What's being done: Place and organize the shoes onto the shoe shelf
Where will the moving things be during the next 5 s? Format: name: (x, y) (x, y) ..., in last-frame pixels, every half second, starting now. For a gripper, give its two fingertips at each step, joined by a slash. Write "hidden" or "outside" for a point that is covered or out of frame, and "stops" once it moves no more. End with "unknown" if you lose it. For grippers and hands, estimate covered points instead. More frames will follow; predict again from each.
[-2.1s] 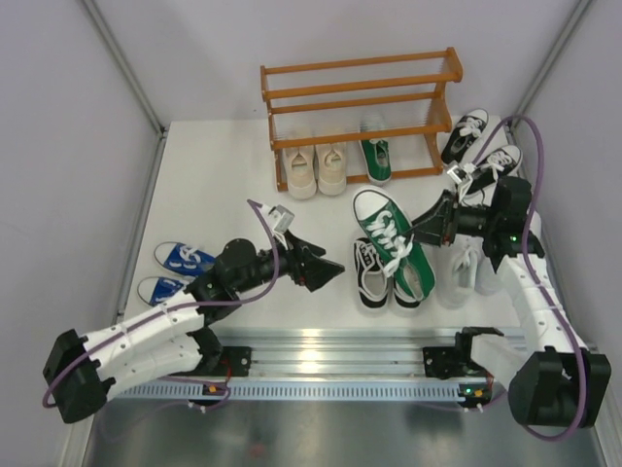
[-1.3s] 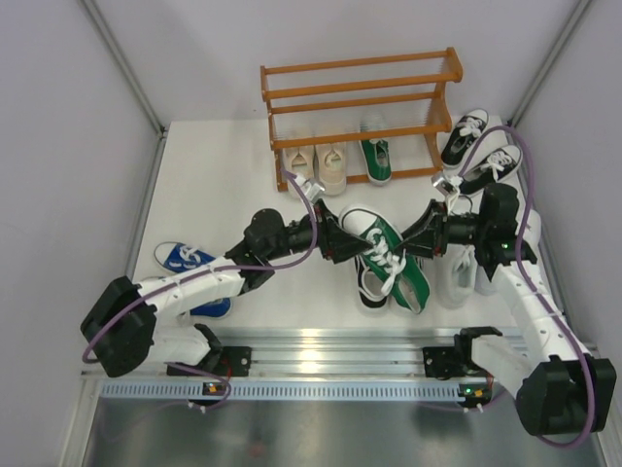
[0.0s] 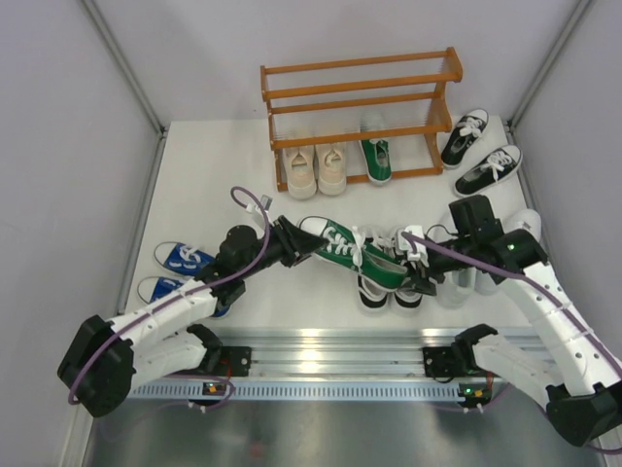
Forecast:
green sneaker: (353, 253) (352, 253) (388, 230) (425, 201) (425, 182) (419, 161) (413, 142) (407, 146) stops
robot's left gripper: (324, 244)/(328, 240) (324, 245)/(328, 241) (305, 238)/(318, 230) (275, 238)/(297, 240) (264, 243)/(287, 248) (262, 246)/(285, 250) (261, 247)/(285, 251) (261, 248)/(285, 251) (261, 249)/(284, 252) stops
robot's right gripper: (398, 288)/(395, 261) (393, 273)/(393, 272) (425, 246)/(426, 245) (450, 225)/(451, 224) (444, 195)/(445, 194) (424, 168)/(425, 167) (420, 158)/(421, 157) (409, 164)/(410, 164) (403, 165)/(404, 165) (394, 166)/(403, 159) (389, 168)/(406, 150)

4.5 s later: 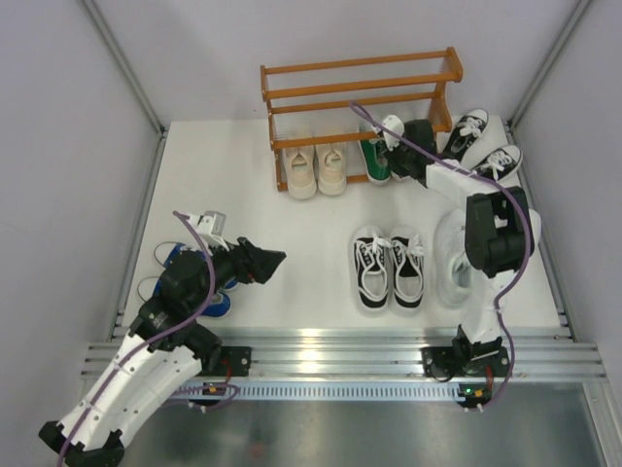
black-and-white sneaker: (370, 270) (370, 270) (370, 270) (370, 270) (370, 269) (367, 266) (363, 262) (365, 258) (366, 251) (368, 244) (375, 235)
robot's left gripper: (261, 249)/(283, 253) (263, 253)/(285, 255) (275, 264)/(295, 258) (326, 284)/(350, 283) (355, 278)/(374, 279) (344, 279)/(344, 279) (338, 264)/(338, 264) (339, 263)/(339, 263) (337, 257)/(337, 257) (341, 252)/(341, 252) (313, 237)/(337, 252)
robot's right gripper: (395, 166)/(403, 160) (390, 167)/(407, 150) (400, 218)/(413, 195) (423, 248)/(439, 230) (424, 247)/(441, 229) (424, 247)/(440, 229) (412, 242)/(417, 226) (417, 232)/(420, 211) (394, 217)/(406, 196) (384, 217)/(386, 215) (410, 197)/(413, 196)

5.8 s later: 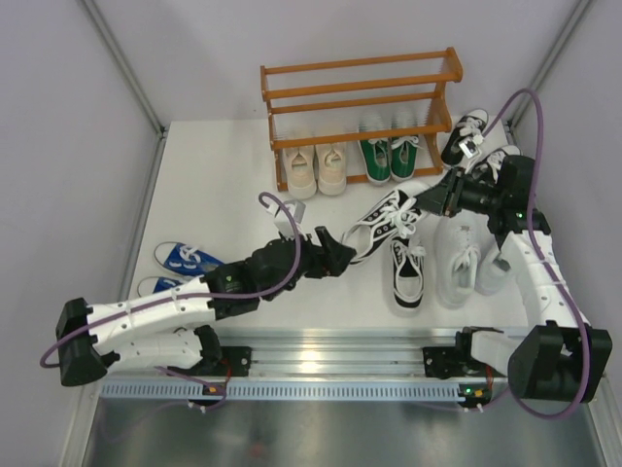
black-and-white sneaker: (383, 223) (382, 224) (384, 223) (386, 220) (386, 219) (381, 224) (374, 234) (364, 243) (336, 198) (309, 153) (302, 128)
robot's left gripper: (329, 250)/(354, 250) (321, 247)/(345, 268) (340, 243)/(354, 256) (347, 236)/(357, 245) (339, 226)/(353, 237) (344, 227)/(355, 236) (349, 231)/(349, 231) (323, 243)/(323, 243) (296, 210)/(296, 210) (286, 171)/(286, 171) (284, 147)/(284, 147)
robot's right gripper: (409, 200)/(412, 199) (409, 200)/(412, 200) (409, 202)/(412, 201) (410, 199)/(414, 198) (410, 199)/(414, 198) (410, 200)/(413, 199) (410, 200)/(413, 200) (413, 200)/(427, 195) (427, 211)/(442, 208) (434, 214)/(450, 210) (439, 212)/(455, 209)

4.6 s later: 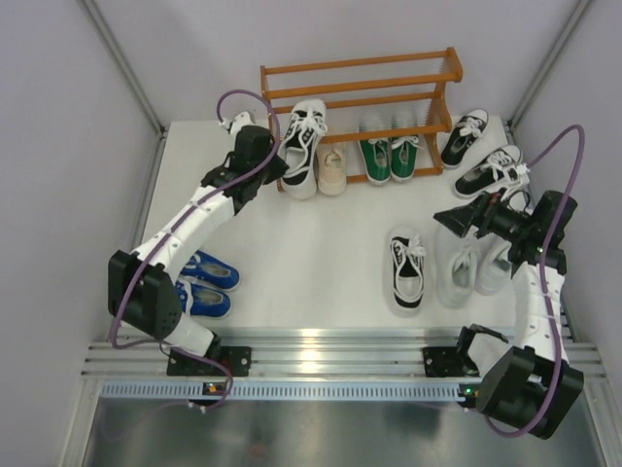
black-and-white sneaker: (302, 144) (302, 123) (297, 120) stops
black-and-white sneaker: (407, 270) (407, 270) (407, 270) (407, 270) (407, 270) (407, 270) (407, 270) (407, 270) (408, 268) (386, 269) (361, 256)
robot's left gripper: (283, 163)/(283, 163) (285, 144)/(285, 144) (282, 139)/(282, 139) (282, 135)/(282, 134) (278, 129)/(290, 117) (275, 129)/(301, 111) (262, 194)/(290, 196) (252, 245)/(276, 246) (269, 260)/(288, 255) (293, 269)/(306, 262) (315, 269)/(327, 270)
robot's right gripper: (436, 213)/(453, 209) (440, 212)/(457, 209) (440, 213)/(457, 210) (441, 213)/(458, 210) (443, 213)/(460, 210) (442, 214)/(460, 210) (424, 233)/(442, 217) (408, 275)/(423, 253) (419, 269)/(419, 268) (395, 252)/(395, 252) (378, 246)/(378, 245)

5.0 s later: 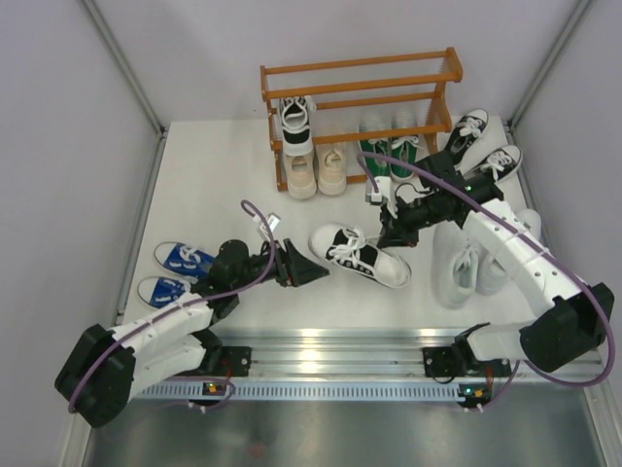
black-and-white sneaker: (360, 255) (362, 260) (361, 262) (359, 263) (357, 264) (356, 262) (357, 238) (359, 197) (365, 150) (355, 130) (343, 119)
robot's left gripper: (316, 269)/(328, 270) (332, 258)/(341, 259) (328, 252)/(331, 251) (328, 256)/(331, 255) (329, 260)/(331, 259) (328, 259)/(331, 259) (316, 248)/(327, 248) (231, 213)/(264, 216) (214, 229)/(247, 233) (212, 234)/(244, 237) (211, 237)/(243, 239)
robot's right gripper: (377, 246)/(377, 245) (375, 247)/(375, 247) (376, 269)/(380, 237) (378, 275)/(382, 240) (384, 267)/(383, 229) (377, 262)/(376, 244) (376, 237)/(376, 236) (381, 184)/(382, 184) (387, 147)/(388, 147) (373, 126)/(374, 127) (358, 120)/(358, 121)

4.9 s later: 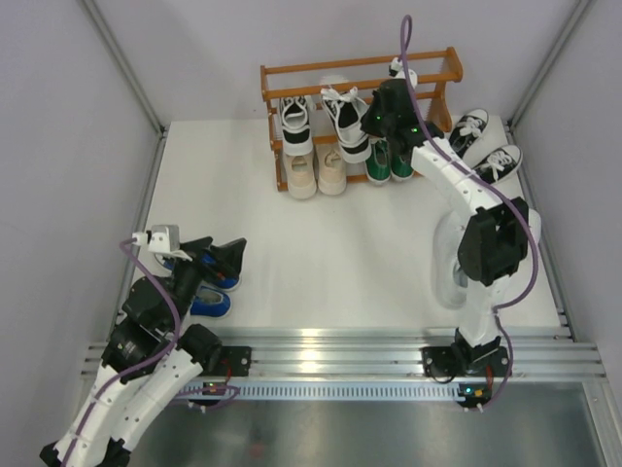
black-and-white sneaker: (345, 120) (337, 119) (336, 118) (336, 118) (336, 118) (334, 116) (331, 115) stops
robot's left gripper: (211, 237)/(242, 238) (211, 239)/(242, 240) (210, 239)/(241, 241) (210, 241)/(240, 243) (205, 246)/(235, 249) (204, 246)/(234, 248) (203, 246)/(234, 248) (203, 246)/(234, 248) (212, 246)/(239, 243) (226, 261)/(248, 244) (211, 269)/(228, 248)
robot's right gripper: (362, 120)/(362, 121) (350, 119)/(352, 119) (336, 113)/(348, 116) (330, 135)/(356, 118) (337, 160)/(354, 138) (339, 142)/(346, 135) (333, 136)/(336, 133) (323, 137)/(326, 135) (321, 151)/(343, 131) (366, 217)/(382, 181) (387, 253)/(399, 221)

